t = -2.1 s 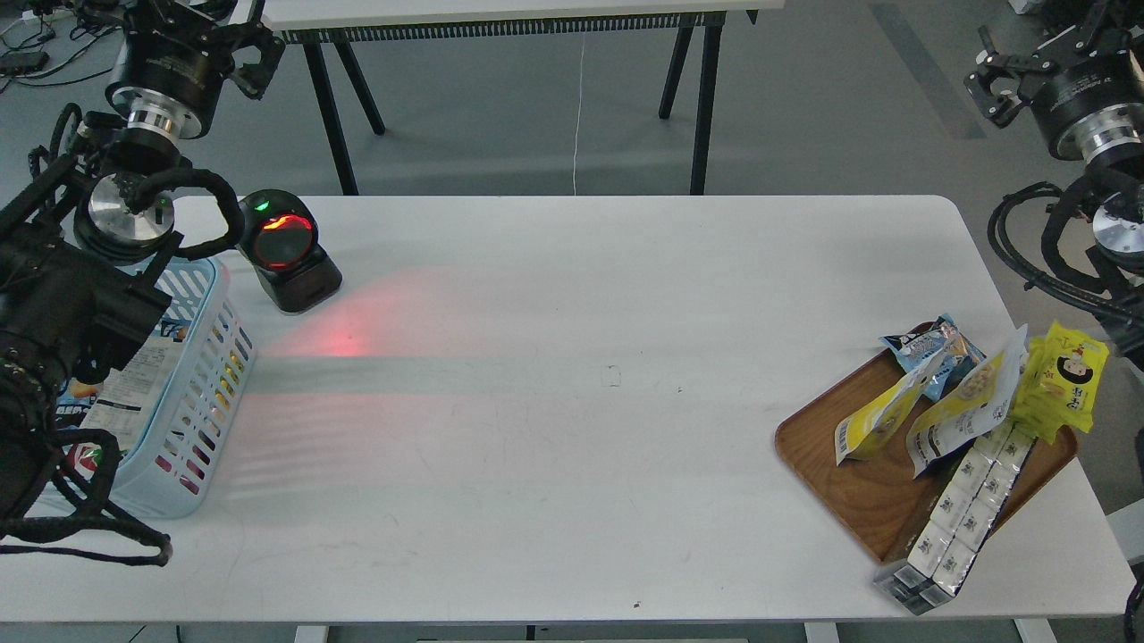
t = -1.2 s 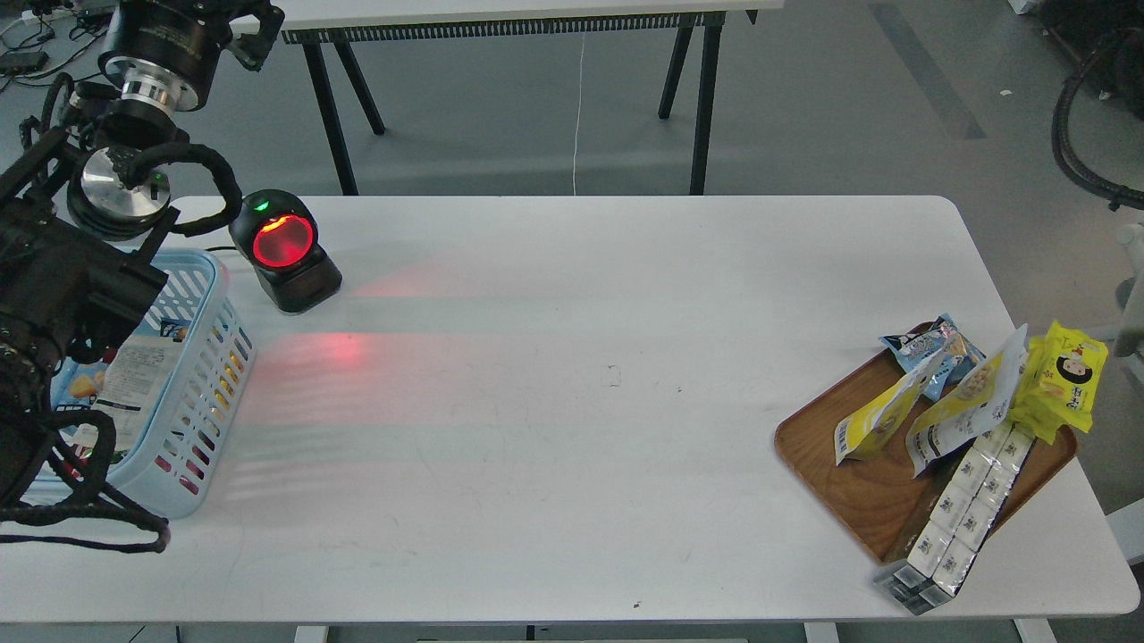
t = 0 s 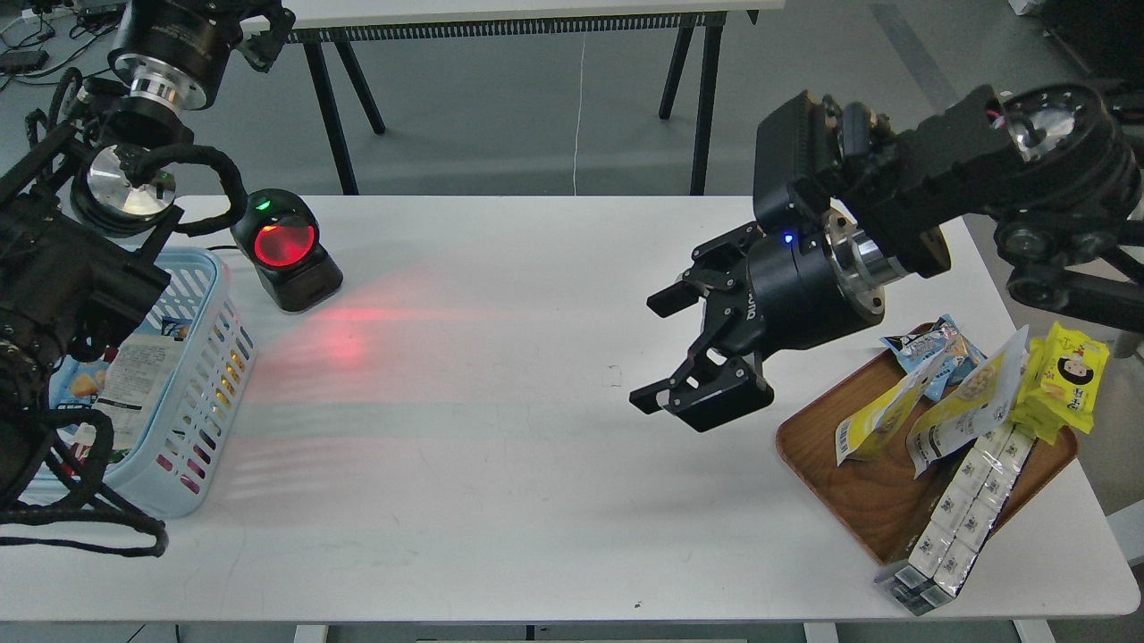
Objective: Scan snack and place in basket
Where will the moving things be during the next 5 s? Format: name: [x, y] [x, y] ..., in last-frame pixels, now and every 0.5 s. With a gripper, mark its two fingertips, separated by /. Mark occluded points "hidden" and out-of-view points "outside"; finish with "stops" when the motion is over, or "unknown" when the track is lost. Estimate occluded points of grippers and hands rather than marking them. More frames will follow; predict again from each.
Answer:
yellow and white snack pouch: [885, 414] [885, 414] [885, 414] [886, 414] [886, 414] [874, 392] [844, 357] [767, 281] [648, 304] [590, 352] [567, 363]
robot's right gripper: [647, 399]/[663, 311] [767, 422]/[764, 334] [868, 441]/[872, 359] [902, 402]/[914, 340] [902, 384]/[905, 371] [898, 359]/[898, 359] [880, 332]/[880, 332] [807, 233]/[807, 233] [674, 259]/[674, 259] [609, 312]/[609, 312] [586, 334]/[586, 334]

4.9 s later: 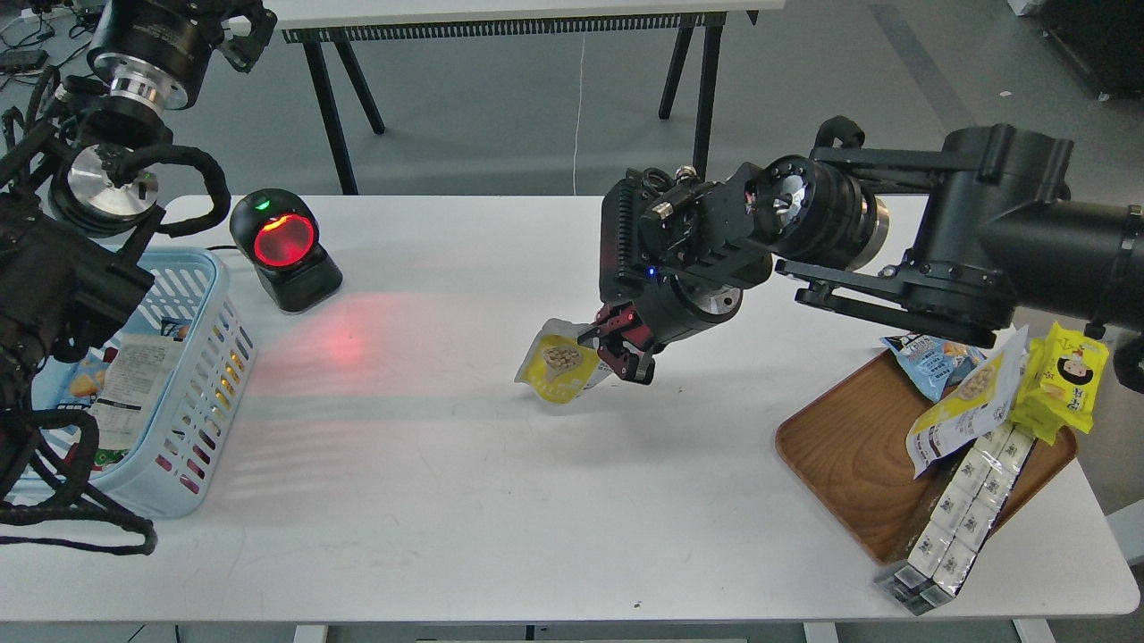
yellow and white snack pouch: [567, 361] [570, 371] [574, 375] [582, 388] stops
robot's left gripper: outside outside outside outside outside outside outside outside [633, 245]/[602, 191] [600, 340]/[578, 274] [603, 345]/[574, 273]
robot's right gripper: [585, 329]/[585, 329] [588, 343]/[588, 343] [591, 353]/[592, 346] [589, 361]/[591, 337] [595, 305]/[609, 216] [628, 119]/[678, 78] outside outside outside/[975, 53] outside/[952, 58] outside/[940, 60]

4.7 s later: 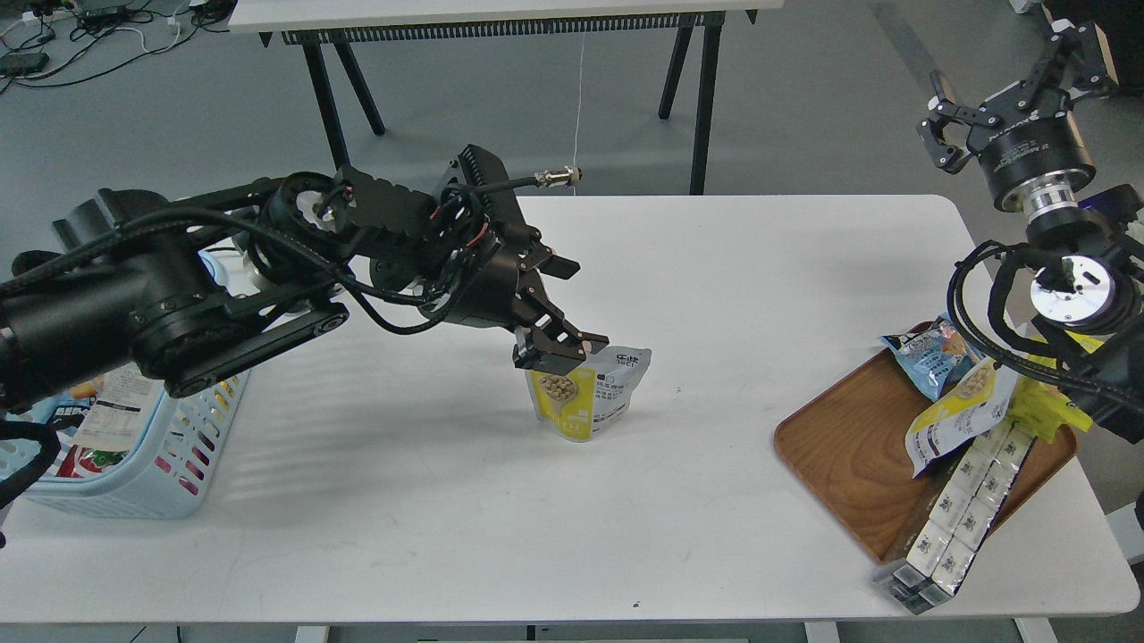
yellow and white snack pouch: [584, 388] [584, 388] [585, 388] [588, 390] [590, 391] [530, 349] [453, 297] [380, 283] [363, 271] [363, 258] [287, 213]
robot's left gripper: [599, 335]/[571, 264] [599, 365]/[576, 304] [589, 365]/[575, 327] [586, 382]/[578, 358] [584, 372]/[584, 372] [567, 348]/[567, 348] [442, 276]/[442, 276] [360, 260]/[360, 260] [352, 250]/[352, 250] [372, 245]/[372, 245] [318, 175]/[318, 175]
robot's right gripper: outside/[946, 60] [1034, 1]/[939, 62] outside/[940, 59] outside/[944, 58] outside/[950, 57] outside/[957, 50] stops

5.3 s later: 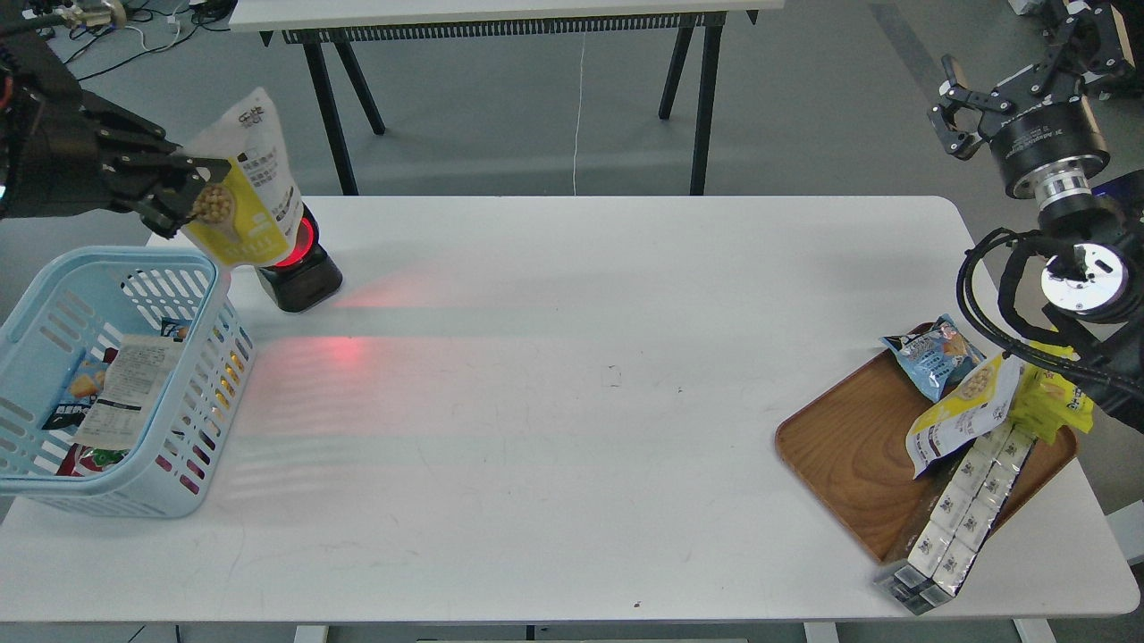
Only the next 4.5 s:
yellow and white snack pouch: [240, 184] [76, 219] [61, 242] [63, 257] [140, 318] [154, 330] stops
robot's left gripper: [181, 154]/[181, 154] [23, 192]/[23, 192] [18, 220]/[18, 220] [28, 235]/[24, 233] [49, 234]/[3, 206] outside outside outside outside/[307, 3] unknown
robot's right gripper: outside/[959, 43] outside/[958, 47] outside/[963, 50] outside/[965, 49] outside/[964, 50] outside/[983, 3] outside outside outside/[989, 3] unknown

